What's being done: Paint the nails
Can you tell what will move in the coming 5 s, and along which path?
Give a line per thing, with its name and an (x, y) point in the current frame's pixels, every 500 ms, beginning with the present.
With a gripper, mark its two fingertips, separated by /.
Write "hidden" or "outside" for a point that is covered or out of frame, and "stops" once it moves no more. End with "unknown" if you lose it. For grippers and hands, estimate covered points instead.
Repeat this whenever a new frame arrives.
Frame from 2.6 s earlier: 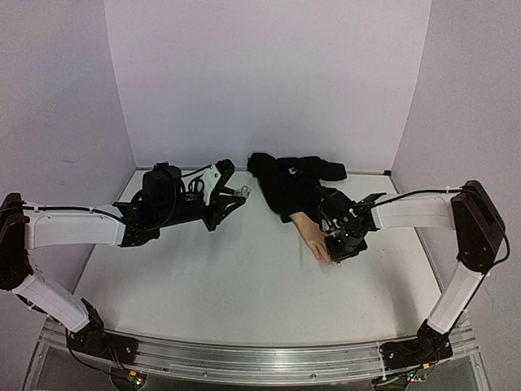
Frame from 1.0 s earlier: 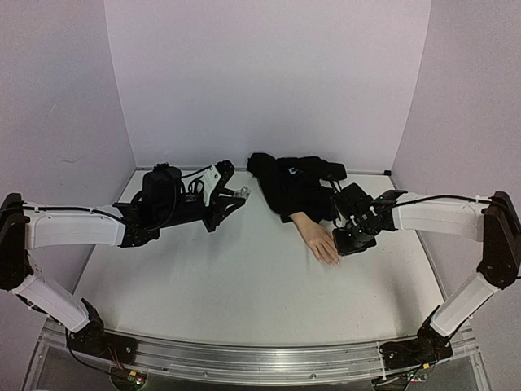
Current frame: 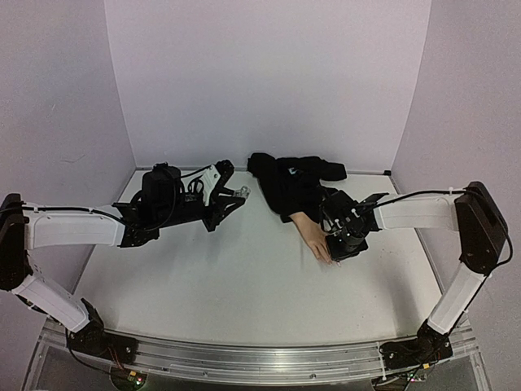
clear nail polish bottle: (242, 193) (242, 193) (242, 193) (240, 190) (239, 201) (237, 218) (237, 222) stops
black cap with polish brush: (335, 253) (336, 254) (337, 255) (342, 246) (318, 216) (273, 195) (250, 202) (248, 207) (248, 207) (245, 210) (241, 209)
left gripper: (245, 200)/(239, 192) (245, 200)/(239, 192) (245, 200)/(239, 192) (244, 198)/(237, 190) (241, 209)/(235, 200) (238, 226)/(233, 216) (237, 231)/(233, 220) stops
right gripper: (334, 258)/(332, 252) (334, 259)/(333, 253) (335, 261)/(333, 255) (339, 251)/(339, 244) (315, 220)/(316, 213) (271, 198)/(272, 192) (247, 204)/(249, 198) (245, 210)/(245, 204) (245, 210)/(246, 204) (241, 214)/(242, 208) (237, 214)/(238, 208)

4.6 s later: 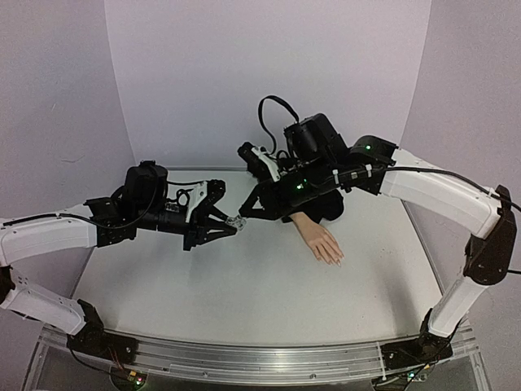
clear nail polish bottle: (237, 223) (234, 222) (231, 220) (229, 219) (233, 215) (238, 211) (245, 217) (249, 226) (250, 225) (250, 216) (244, 186)
black cap with polish brush: (244, 210) (240, 209) (236, 208) (233, 208) (238, 204) (242, 200) (248, 206) (251, 213) (251, 211) (249, 202) (245, 173)
left gripper: (237, 231)/(233, 221) (235, 230)/(230, 219) (233, 228)/(227, 218) (232, 226)/(225, 217) (236, 222)/(230, 213) (241, 219)/(235, 210) (247, 225)/(242, 215) (250, 235)/(245, 223) (250, 233)/(246, 221) (251, 224)/(246, 212) (248, 192)/(241, 185)
right gripper: (240, 214)/(242, 209) (236, 214)/(238, 208) (232, 214)/(234, 207) (230, 214)/(232, 207) (239, 209)/(242, 199) (248, 205)/(252, 191) (262, 208)/(264, 197) (259, 217)/(256, 206) (250, 217)/(247, 206) (247, 206)/(245, 198) (241, 176)/(243, 169)

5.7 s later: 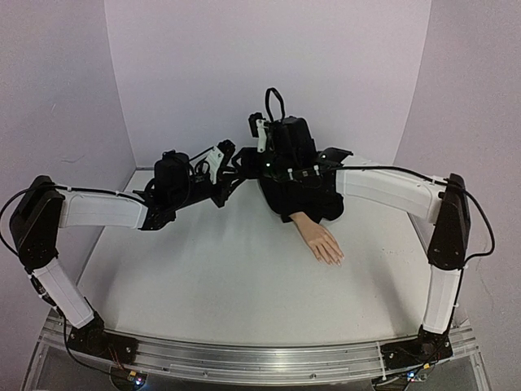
clear nail polish bottle: (239, 173) (244, 176) (248, 197) (248, 201) (247, 202) (243, 199) (240, 198) (235, 192) (231, 186) (225, 178) (240, 187)
black cap with polish brush: (239, 160) (246, 163) (250, 181) (250, 185) (248, 186) (244, 183) (242, 183) (237, 178) (233, 173) (229, 166) (240, 172)
left gripper: (243, 177)/(235, 170) (247, 184)/(241, 175) (251, 203)/(245, 193) (251, 208)/(245, 198) (249, 209)/(244, 199) (245, 205)/(240, 196) (242, 204)/(237, 195) (239, 198)/(232, 191) (235, 191)/(227, 185) (230, 183)/(222, 176) (243, 193)/(237, 185)
right gripper: (236, 166)/(234, 159) (267, 177)/(266, 164) (253, 179)/(253, 172) (249, 180)/(249, 173) (246, 180)/(246, 173) (243, 178)/(243, 172) (239, 177)/(240, 172) (236, 174)/(236, 169) (231, 172)/(232, 166) (225, 169)/(228, 161) (250, 180)/(249, 173)

